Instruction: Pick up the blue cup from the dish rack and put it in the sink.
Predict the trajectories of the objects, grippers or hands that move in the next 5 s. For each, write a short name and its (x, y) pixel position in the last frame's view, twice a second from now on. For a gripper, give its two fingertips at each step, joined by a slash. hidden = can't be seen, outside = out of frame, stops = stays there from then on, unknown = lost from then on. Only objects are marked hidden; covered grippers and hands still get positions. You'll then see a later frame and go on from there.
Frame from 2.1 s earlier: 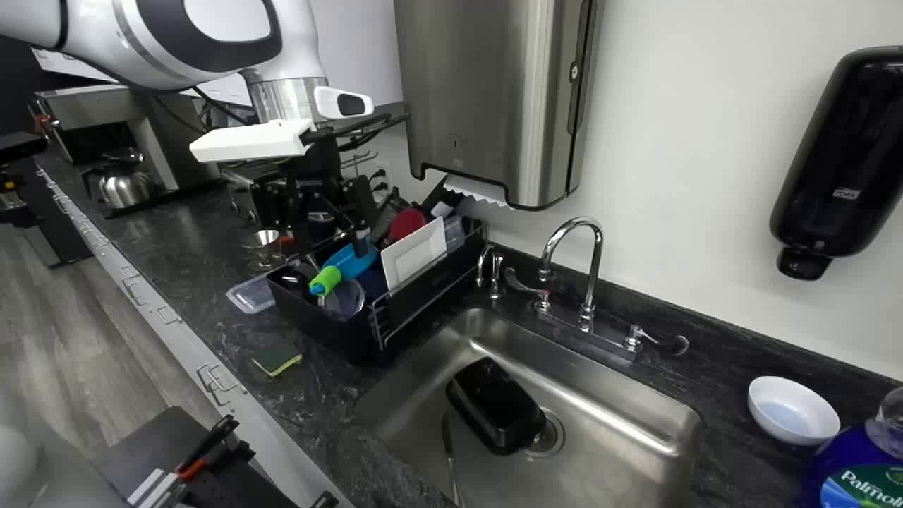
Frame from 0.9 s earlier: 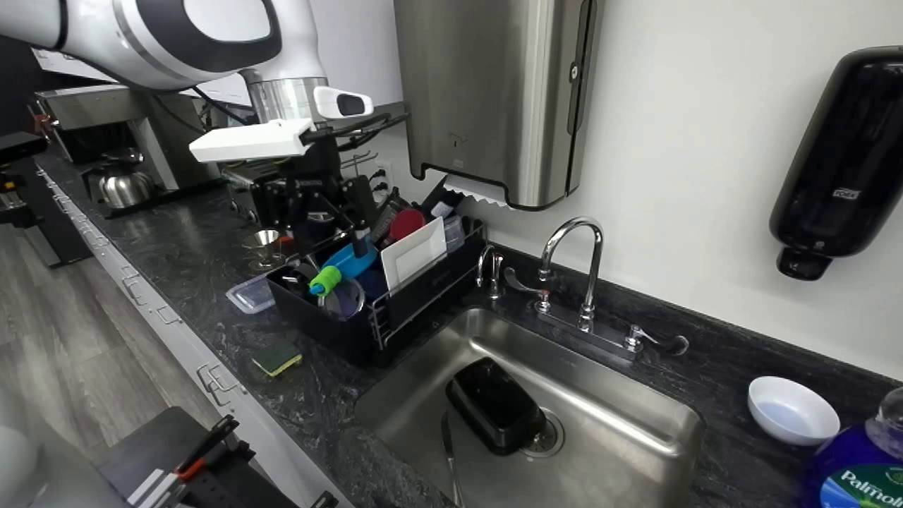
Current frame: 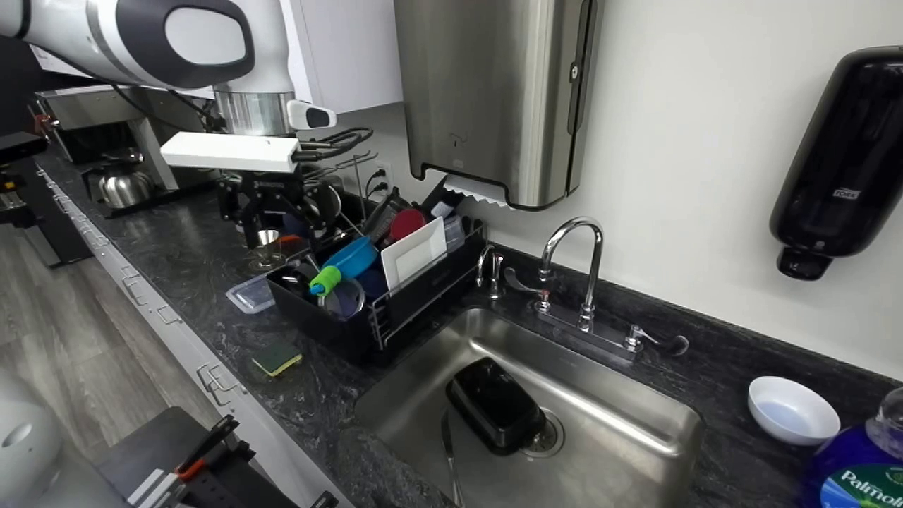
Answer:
gripper: (318, 249)/(261, 247) (306, 258)/(247, 250) (318, 241)/(265, 237) (328, 214)/(276, 213) (323, 214)/(271, 211) (322, 212)/(270, 209) (313, 197)/(262, 193) (311, 203)/(261, 204) (304, 195)/(256, 200) (305, 197)/(259, 206) (312, 200)/(268, 213)

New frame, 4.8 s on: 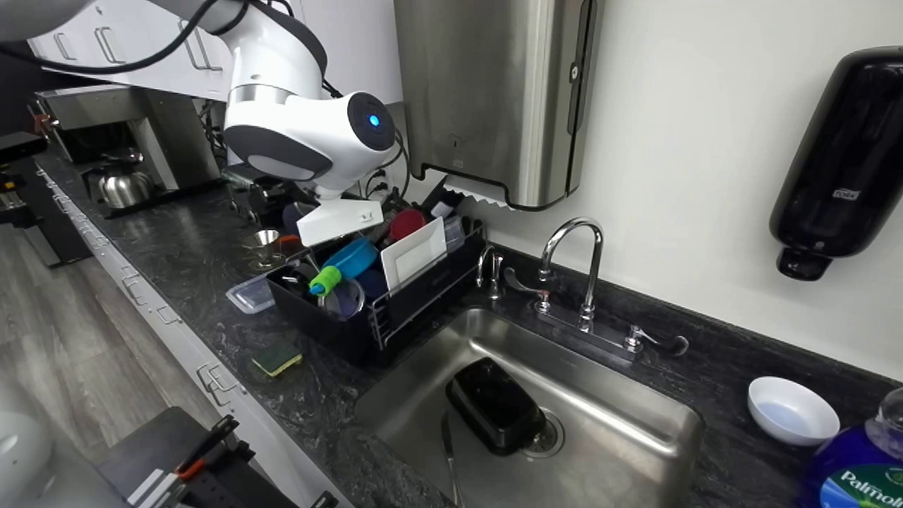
dark blue cup: (312, 220) (312, 220) (312, 220) (312, 220) (312, 220) (312, 220) (300, 211) (286, 199) (271, 189) (270, 196) (337, 208)
gripper: (310, 200)/(265, 211) (313, 203)/(270, 217) (314, 209)/(273, 224) (314, 207)/(274, 223) (308, 210)/(282, 221) (299, 215)/(295, 217) (298, 215)/(295, 216) (281, 190)/(277, 191) (255, 177)/(251, 178) (249, 186)/(245, 188) (302, 192)/(298, 193)

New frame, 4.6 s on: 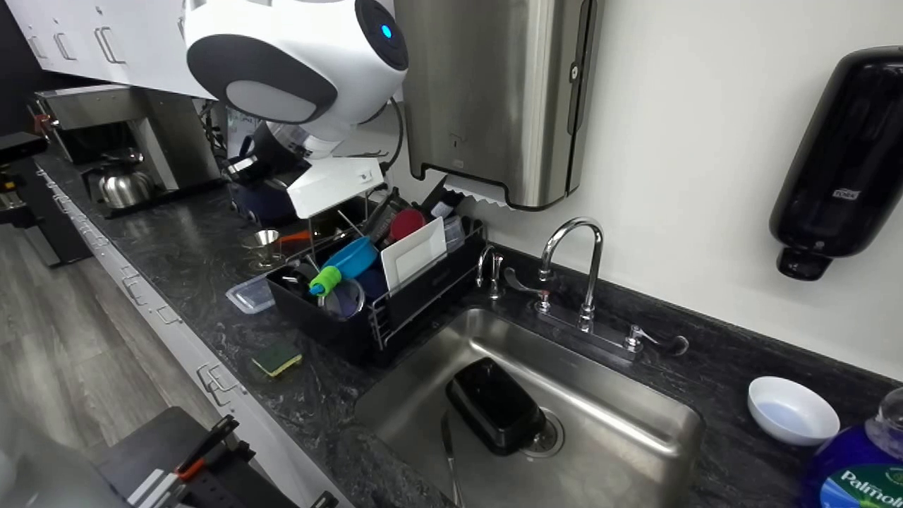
dark blue cup: (271, 198) (354, 210) (437, 223) (515, 248) (563, 273) hidden hidden (590, 359) (590, 365) (589, 376) (587, 417)
gripper: (255, 186)/(251, 188) (319, 194)/(315, 196) (417, 207)/(413, 209) (494, 242)/(490, 244) (556, 264)/(552, 266) (595, 304)/(590, 305) (582, 343)/(576, 343) (565, 376)/(559, 376) (561, 381)/(555, 381) (559, 383)/(554, 383) (558, 424)/(552, 423)

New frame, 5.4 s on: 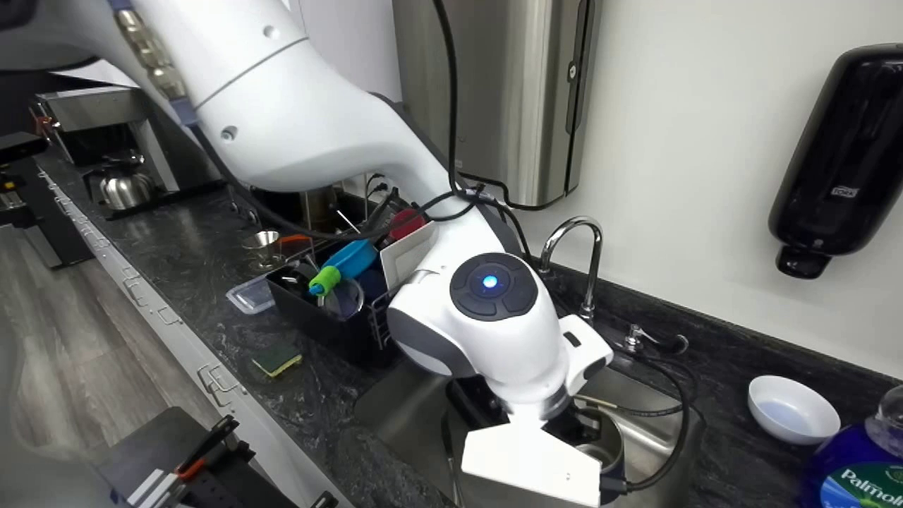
dark blue cup: (588, 443) (588, 481) (578, 494) (561, 484) (556, 472) (564, 476) (567, 487) hidden hidden (567, 488) (567, 488)
gripper: (562, 444)/(557, 443) (567, 493)/(562, 492) (557, 506)/(552, 505) (538, 494)/(533, 493) (533, 474)/(529, 473) (546, 477)/(542, 476) (542, 488)/(538, 488) (540, 490)/(534, 489) (565, 475)/(530, 474) (592, 429)/(537, 434) (618, 409)/(555, 411)

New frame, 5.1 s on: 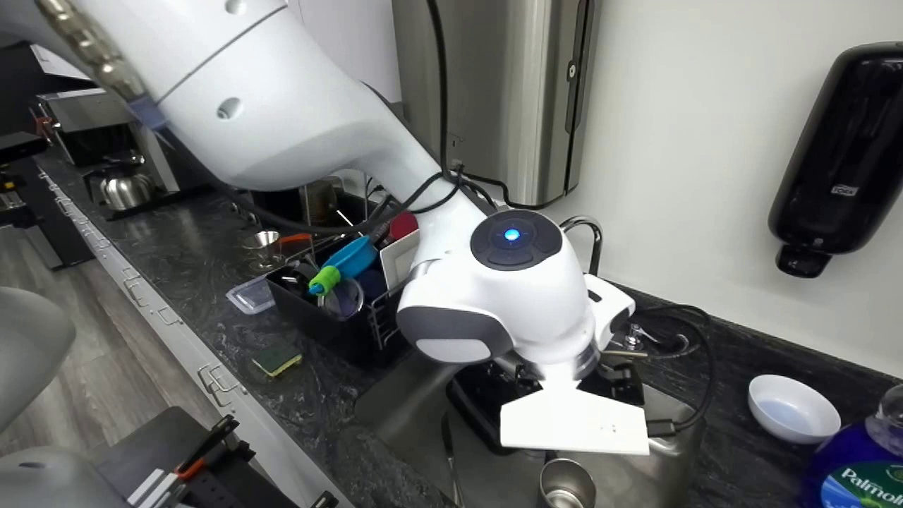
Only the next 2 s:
gripper: (620, 408)/(555, 409) (627, 440)/(559, 423) outside/(537, 493) (579, 472)/(523, 446) (572, 446)/(520, 424)

